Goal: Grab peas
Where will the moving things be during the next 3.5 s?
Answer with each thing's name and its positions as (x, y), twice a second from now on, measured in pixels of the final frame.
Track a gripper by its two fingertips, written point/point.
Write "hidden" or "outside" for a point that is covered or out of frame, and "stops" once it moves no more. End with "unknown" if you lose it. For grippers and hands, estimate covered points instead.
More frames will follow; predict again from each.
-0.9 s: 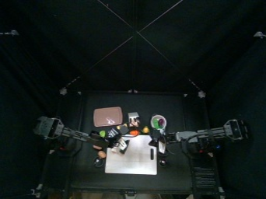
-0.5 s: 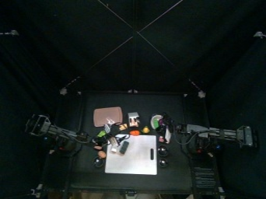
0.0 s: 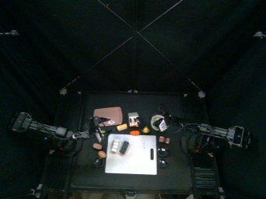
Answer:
robot's left gripper: (110, 120)/(114, 129) (108, 121)/(110, 131) stops
robot's right gripper: (153, 124)/(155, 122) (150, 123)/(155, 119) (153, 121)/(160, 119) (152, 124)/(159, 121) (151, 124)/(158, 121) (152, 124)/(159, 121) (153, 125)/(159, 122) (151, 122)/(156, 120)

